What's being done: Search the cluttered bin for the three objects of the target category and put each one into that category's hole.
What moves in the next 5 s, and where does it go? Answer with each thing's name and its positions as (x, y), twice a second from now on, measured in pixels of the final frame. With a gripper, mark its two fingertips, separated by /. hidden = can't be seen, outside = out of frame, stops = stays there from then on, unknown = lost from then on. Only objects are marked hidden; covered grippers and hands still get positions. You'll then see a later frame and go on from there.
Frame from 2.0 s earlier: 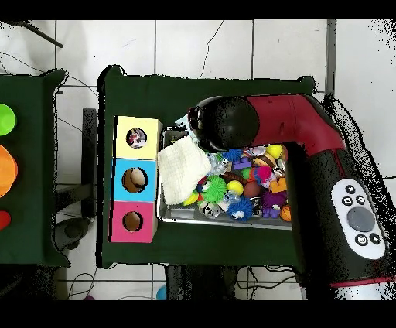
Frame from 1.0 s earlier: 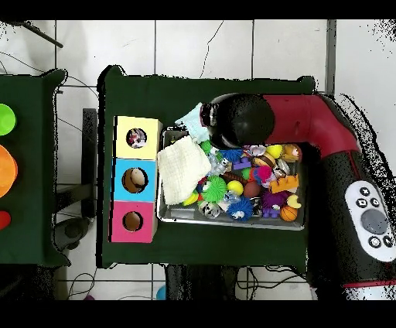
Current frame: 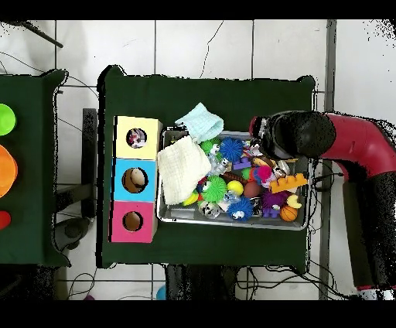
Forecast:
gripper: (258, 125)/(271, 128) (256, 128)/(269, 130) (252, 131)/(264, 132) (250, 132)/(262, 133) (252, 129)/(264, 131) (250, 127)/(262, 129) (246, 127)/(257, 129) (241, 126)/(252, 128) (246, 125)/(258, 127) (262, 123)/(274, 125) (264, 124)/(276, 126)

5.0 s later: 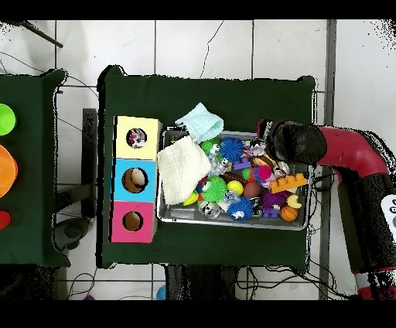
gripper: (263, 125)/(275, 127) (257, 132)/(269, 134) (252, 135)/(265, 137) (246, 133)/(258, 134) (238, 134)/(250, 135) (236, 139)/(247, 140) (244, 140)/(256, 142) (249, 142)/(260, 143) (250, 144)/(262, 145) (249, 146)/(260, 146) (242, 147)/(253, 147)

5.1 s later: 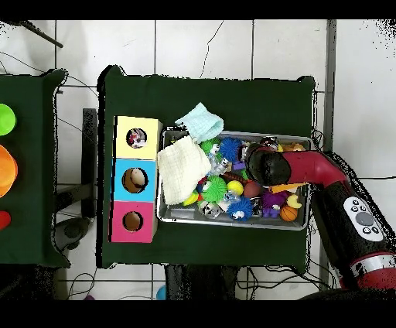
orange plastic bowl: (6, 171) (6, 171) (6, 171) (9, 172) (13, 176) stops
gripper: (242, 147)/(253, 147) (241, 145)/(252, 145) (246, 144)/(250, 144) (249, 143)/(249, 143) (253, 138)/(253, 138) (259, 132)/(259, 132) (237, 124)/(237, 124) (193, 120)/(193, 120) (160, 118)/(160, 118) (154, 123)/(154, 123) (172, 123)/(172, 123)

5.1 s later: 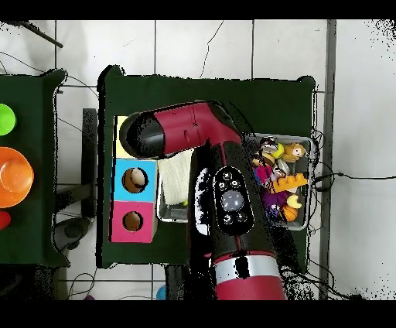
orange plastic bowl: (14, 177) (14, 177) (14, 177) (14, 176) (10, 169) (6, 163) (6, 165) (9, 166) stops
gripper: (173, 124)/(173, 124) (167, 135)/(167, 135) (152, 140)/(152, 140) (148, 141)/(148, 141) (140, 134)/(140, 134) (136, 130)/(136, 130) (139, 130)/(139, 130) (142, 129)/(142, 129) (142, 131)/(142, 131) (140, 136)/(140, 136) (135, 136)/(135, 136)

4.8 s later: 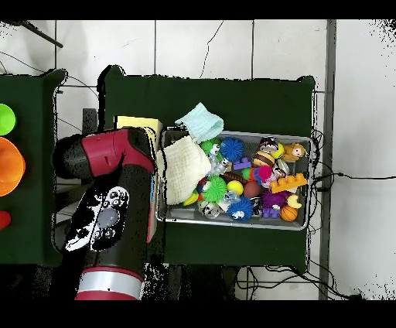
gripper: (137, 137)/(137, 137) (135, 136)/(135, 136) (135, 136)/(135, 136) (134, 136)/(134, 136) (134, 136)/(134, 136) (134, 136)/(135, 136) (131, 134)/(143, 135) (130, 133)/(142, 135) (128, 132)/(140, 134) (125, 128)/(137, 130) (123, 126)/(136, 128)

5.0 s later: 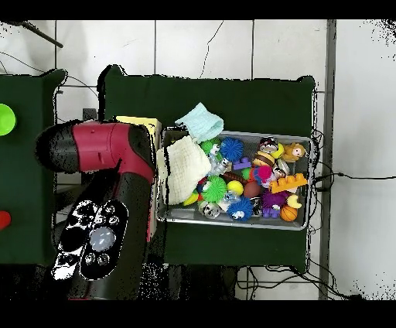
gripper: (123, 125)/(136, 128) (137, 120)/(150, 123) (150, 124)/(150, 124) (145, 125)/(145, 125) (145, 125)/(145, 125) (144, 123)/(144, 123) (141, 125)/(141, 125) stops

